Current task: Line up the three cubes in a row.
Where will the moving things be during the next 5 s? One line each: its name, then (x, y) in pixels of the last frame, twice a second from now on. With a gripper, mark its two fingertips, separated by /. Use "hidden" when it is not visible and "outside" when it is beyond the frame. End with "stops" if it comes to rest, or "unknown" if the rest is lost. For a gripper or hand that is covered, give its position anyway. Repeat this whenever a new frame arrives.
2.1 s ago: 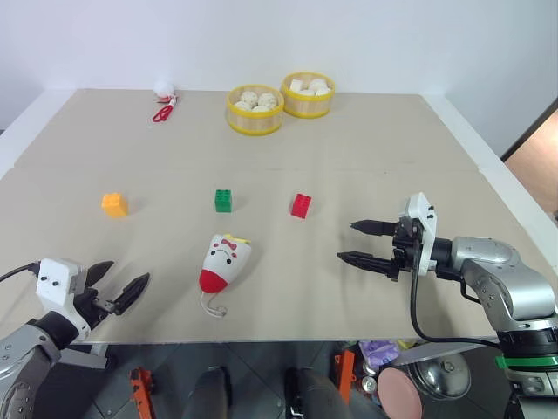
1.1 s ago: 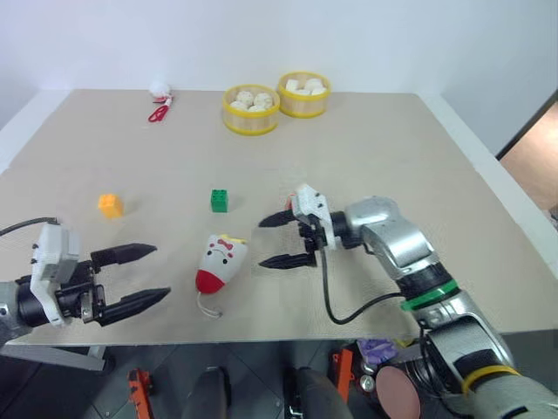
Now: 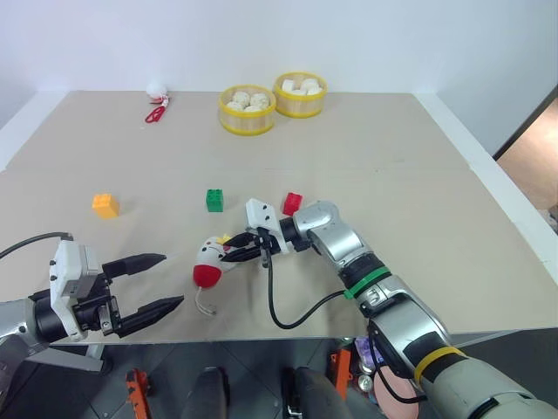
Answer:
white and red plush toy: (216, 261) (254, 251) (343, 219) (395, 181) (401, 191) (398, 190) (397, 190) stops
red cube: (292, 204) (293, 204) (288, 204) (281, 204) (280, 203) (279, 203) (278, 203) (277, 203) (277, 203) (280, 202) (283, 200)
green cube: (214, 201) (216, 201) (211, 202) (203, 203) (202, 203) stops
yellow cube: (106, 206) (108, 205) (101, 209) (92, 214) (92, 215) (91, 215) (89, 216) stops
left gripper: (167, 257)/(185, 297) (187, 251)/(202, 292) (205, 238)/(220, 278) (214, 227)/(232, 265) (208, 231)/(227, 267) (198, 233)/(215, 272) (190, 238)/(210, 277) (181, 243)/(205, 282) (179, 242)/(204, 279) (177, 238)/(203, 276) (174, 235)/(201, 272)
right gripper: (222, 244)/(221, 259) (266, 240)/(261, 250) (352, 211)/(346, 219) (400, 165)/(389, 171) (398, 146)/(375, 154) (330, 187)/(313, 210) (311, 192)/(295, 215) (291, 196)/(277, 220) (289, 193)/(274, 215) (288, 192)/(275, 212) (287, 192)/(277, 208)

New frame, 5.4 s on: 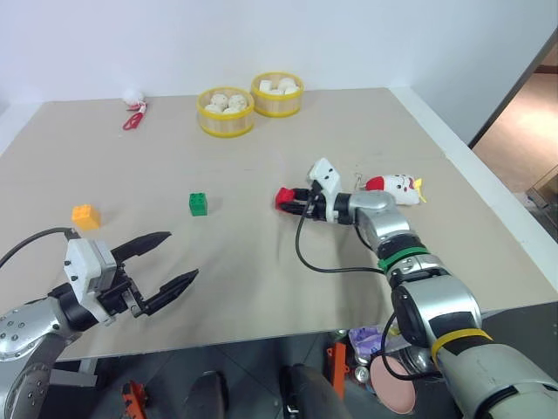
red cube: (285, 199) (282, 241) (281, 250) (283, 255) stops
left gripper: (171, 233)/(199, 270) (178, 231)/(201, 269) (185, 230)/(206, 269) (186, 231)/(206, 270) (185, 231)/(206, 269) (185, 231)/(207, 265) (178, 228)/(209, 246) (164, 215)/(201, 222) (178, 210)/(216, 216) (189, 206)/(212, 209) (198, 204)/(218, 209)
right gripper: (287, 191)/(279, 205) (282, 230)/(278, 249) (281, 238)/(276, 258) (282, 242)/(278, 265) (279, 241)/(280, 272) (296, 228)/(297, 264) (310, 167)/(301, 203) (289, 166)/(280, 203) (289, 163)/(279, 201) (289, 162)/(279, 200) (293, 174)/(287, 214)

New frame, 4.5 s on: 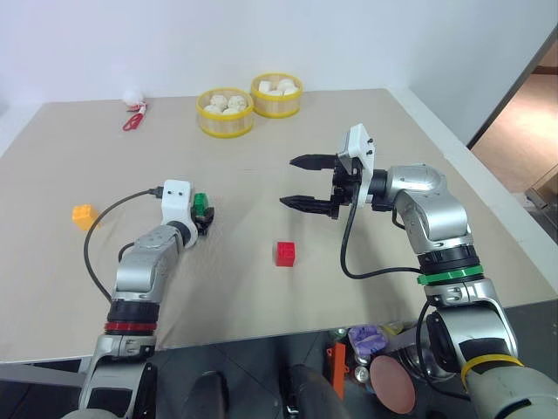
green cube: (200, 204) (207, 204) (222, 241) (237, 253) (238, 258) stops
left gripper: (189, 206)/(212, 209) (198, 204)/(218, 209) (218, 236)/(232, 253) (234, 247)/(245, 266) (236, 249)/(245, 271) (235, 250)/(244, 271) (243, 239)/(245, 274) (213, 245)/(216, 284) (127, 230)/(161, 238) (84, 237)/(127, 242) (76, 228)/(120, 231)
right gripper: (289, 162)/(279, 200) (293, 174)/(287, 214) (299, 215)/(304, 259) (299, 218)/(302, 264) (300, 219)/(301, 264) (300, 217)/(301, 263) (301, 211)/(301, 256) (301, 210)/(301, 254) (279, 194)/(275, 237) (265, 188)/(259, 230) (264, 187)/(258, 229)

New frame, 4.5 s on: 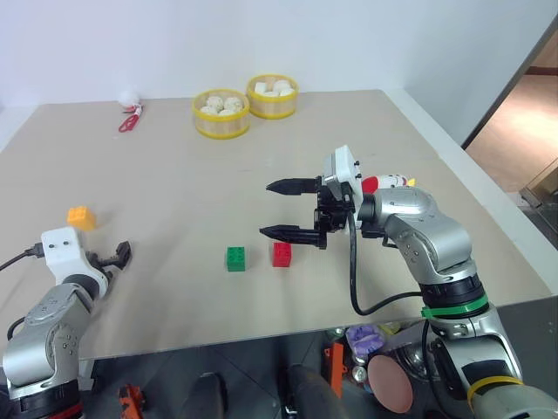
yellow cube: (81, 218) (82, 218) (83, 218) (89, 216) (116, 196) (202, 225) (202, 243) (196, 253) (192, 257) stops
left gripper: (84, 237)/(127, 242) (76, 228)/(120, 231) (68, 219)/(112, 220) (78, 217)/(106, 216) (105, 201)/(127, 201) (197, 222)/(214, 236) (199, 237)/(211, 255) (193, 246)/(203, 265) (190, 249)/(199, 270) (189, 251)/(198, 272) (195, 248)/(199, 288)
right gripper: (265, 188)/(259, 230) (264, 187)/(258, 229) (264, 186)/(257, 228) (265, 186)/(257, 227) (269, 185)/(262, 225) (280, 184)/(270, 224) (287, 183)/(275, 222) stops

